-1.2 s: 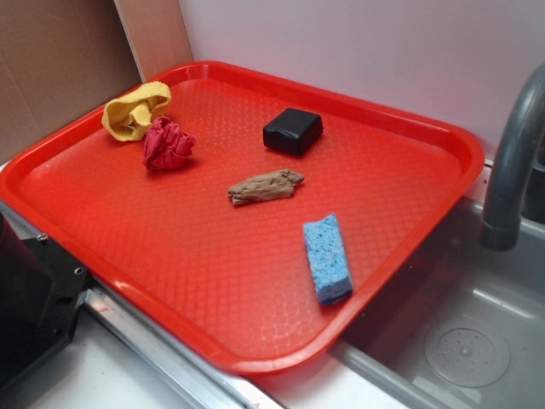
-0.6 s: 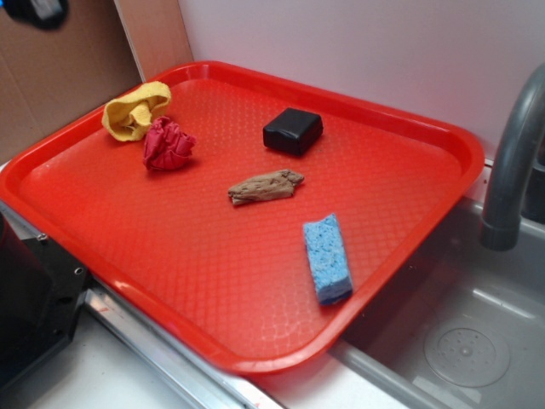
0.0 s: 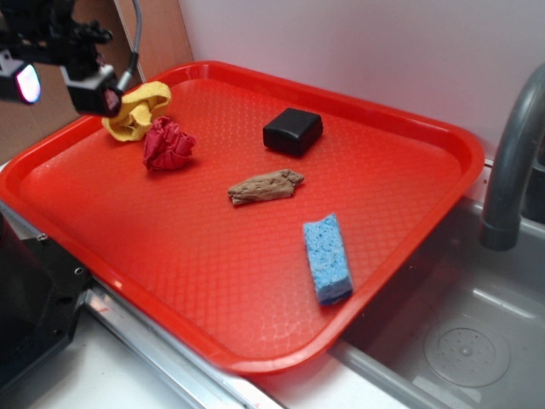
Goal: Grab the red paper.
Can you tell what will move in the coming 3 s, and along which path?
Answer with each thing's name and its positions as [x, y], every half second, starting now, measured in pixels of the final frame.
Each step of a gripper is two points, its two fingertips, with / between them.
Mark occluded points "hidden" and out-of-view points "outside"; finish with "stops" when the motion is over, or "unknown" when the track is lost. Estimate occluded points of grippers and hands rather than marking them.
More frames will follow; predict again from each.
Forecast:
crumpled red paper: [169, 144] [169, 144] [171, 144] [177, 142] [171, 144] [140, 132] [105, 80]
robot's right gripper: [39, 100]/[104, 110] [97, 141]/[159, 147] [134, 143]/[192, 149] [159, 151]/[209, 157] [170, 152]/[208, 156] [148, 135]/[185, 140] [111, 39]/[144, 40]

